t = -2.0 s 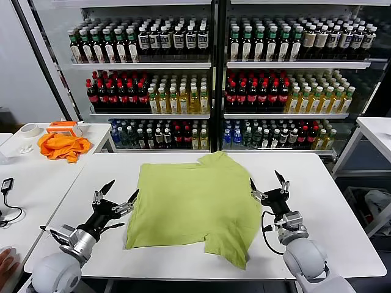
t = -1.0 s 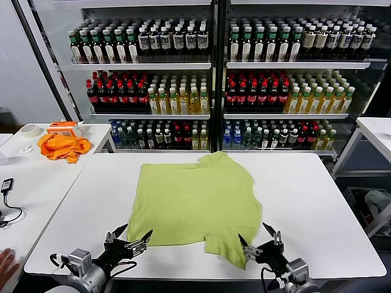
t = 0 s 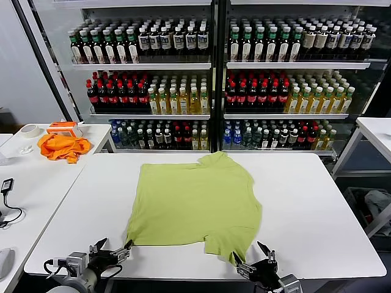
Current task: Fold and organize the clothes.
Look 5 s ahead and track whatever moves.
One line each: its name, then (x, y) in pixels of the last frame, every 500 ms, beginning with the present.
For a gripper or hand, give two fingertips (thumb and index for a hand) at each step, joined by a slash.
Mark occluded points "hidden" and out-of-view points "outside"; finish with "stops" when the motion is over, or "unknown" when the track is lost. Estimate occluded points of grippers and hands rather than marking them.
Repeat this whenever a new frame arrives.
lime green T-shirt: (196, 206) (196, 206) (196, 206) (195, 205) (195, 199) (195, 193) (195, 188) stops
robot's left gripper: (108, 240)/(133, 242) (110, 241)/(134, 243) (122, 243)/(133, 244) (130, 241)/(131, 241) (129, 226)/(131, 226) (130, 210)/(131, 210) (135, 201)/(136, 201) (136, 195)/(137, 195) (127, 190)/(137, 191) (122, 191)/(142, 194) (123, 202)/(144, 204)
robot's right gripper: (256, 246)/(232, 255) (248, 248)/(228, 255) (238, 251)/(232, 253) (236, 244)/(234, 245) (236, 219)/(235, 220) (234, 200)/(233, 201) (236, 199)/(235, 199) (237, 201)/(236, 201) (248, 193)/(238, 194) (263, 195)/(241, 199) (261, 201)/(240, 204)

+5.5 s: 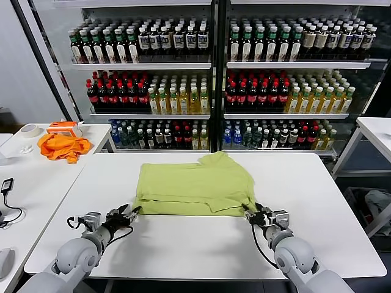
lime green T-shirt: (195, 187) (196, 190) (196, 199) (194, 211) (192, 218) stops
human hand: outside outside outside outside outside outside outside (0, 259)/(10, 251) (0, 251)/(11, 245) stops
robot's left gripper: (130, 206)/(141, 208) (137, 210)/(138, 210) (137, 220)/(138, 220) (129, 231)/(130, 232) (125, 239)/(126, 240) (112, 227)/(126, 231) (104, 205)/(127, 211) (103, 189)/(125, 193) (117, 181)/(136, 185) (123, 183)/(142, 186) (126, 185)/(144, 188)
robot's right gripper: (253, 206)/(244, 208) (250, 209)/(249, 209) (248, 225)/(247, 226) (248, 241)/(246, 241) (249, 244)/(244, 246) (258, 232)/(240, 238) (264, 199)/(240, 203) (242, 173)/(221, 176) (235, 166)/(215, 168) (233, 174)/(214, 175) (233, 177)/(214, 178)

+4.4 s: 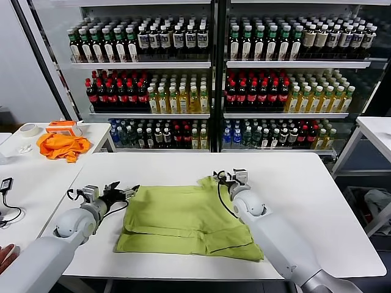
lime green T-shirt: (190, 220) (190, 220) (188, 219) (185, 218) (185, 218) (185, 220) (185, 223) (185, 225) stops
robot's left gripper: (121, 182)/(140, 185) (125, 185)/(144, 188) (130, 187)/(141, 189) (134, 187)/(135, 188) (133, 181)/(134, 181) (141, 191)/(142, 191) (134, 195)/(135, 195) (133, 197)/(134, 198) (133, 202)/(134, 203) (129, 206)/(130, 206) (129, 211)/(130, 211)
robot's right gripper: (233, 173)/(214, 174) (233, 176)/(214, 178) (227, 178)/(217, 178) (222, 177)/(221, 177) (225, 176)/(224, 176) (231, 184)/(230, 184) (232, 196)/(231, 197) (232, 203)/(231, 203) (232, 206)/(231, 206) (232, 208)/(231, 208) (235, 209)/(234, 209)

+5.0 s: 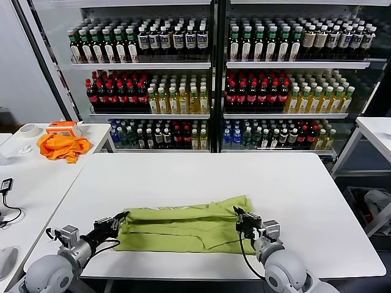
lime green T-shirt: (186, 228) (186, 228) (186, 228) (186, 228) (186, 228) (186, 228) (186, 228) (186, 228) (170, 226) (132, 223) (137, 224)
robot's left gripper: (129, 211)/(130, 211) (129, 211)/(130, 211) (128, 212)/(130, 213) (118, 205)/(132, 207) (114, 219)/(137, 220) (116, 218)/(139, 217) (122, 222)/(140, 221) (128, 220)/(132, 220) (112, 210)/(114, 211) (66, 199)/(68, 199) (99, 198)/(100, 198)
robot's right gripper: (235, 209)/(234, 209) (233, 213)/(231, 213) (233, 217)/(231, 218) (245, 216)/(229, 219) (255, 213)/(232, 218) (257, 214)/(234, 219) (257, 214)/(234, 219) (256, 212)/(234, 217) (259, 204)/(236, 209) (262, 196)/(239, 201) (268, 197)/(245, 202)

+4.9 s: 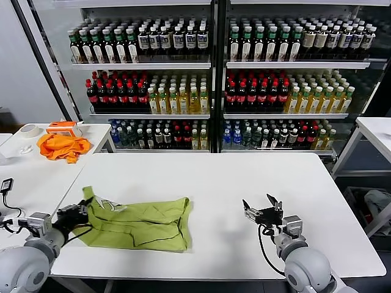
lime green T-shirt: (136, 224) (145, 224) (152, 224) (152, 224) (153, 225) (153, 225) (153, 225) (153, 225) (154, 225) (152, 224) (137, 223)
robot's left gripper: (91, 197)/(92, 197) (122, 200)/(123, 200) (143, 199)/(144, 199) (159, 202)/(160, 202) (165, 204)/(168, 204) (170, 200)/(184, 200) (117, 205)/(139, 205) (109, 213)/(131, 212) (115, 216)/(134, 216) (129, 221)/(135, 221) (115, 210)/(116, 210)
robot's right gripper: (267, 197)/(244, 202) (272, 199)/(248, 203) (272, 200)/(249, 205) (274, 200)/(250, 205) (274, 202)/(250, 207) (272, 202)/(249, 207) (266, 196)/(243, 201) (267, 196)/(243, 200) (266, 196)/(242, 200) (265, 196)/(241, 200) (262, 195)/(239, 199)

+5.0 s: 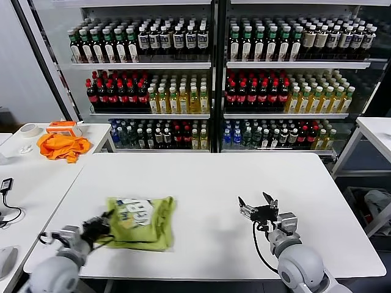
lime green T-shirt: (137, 223) (82, 211) (126, 215) (150, 217) (154, 221) (159, 225) (160, 225) (165, 220) (179, 213) (195, 204) (204, 200)
robot's left gripper: (115, 210)/(116, 210) (69, 188)/(71, 188) (138, 199)/(140, 199) (168, 196)/(172, 195) (148, 179)/(165, 177) (110, 181)/(133, 179) (102, 185)/(126, 185) (103, 184)/(128, 185) (105, 185)/(130, 187) (106, 181)/(131, 187) (104, 176)/(129, 183)
robot's right gripper: (262, 195)/(239, 199) (256, 193)/(232, 196) (255, 197)/(231, 201) (258, 197)/(234, 201) (244, 199)/(221, 203) (207, 216)/(185, 223) (196, 217)/(182, 220) (191, 208)/(189, 209) (216, 191)/(214, 192) (228, 185)/(226, 185) (246, 176)/(233, 179)

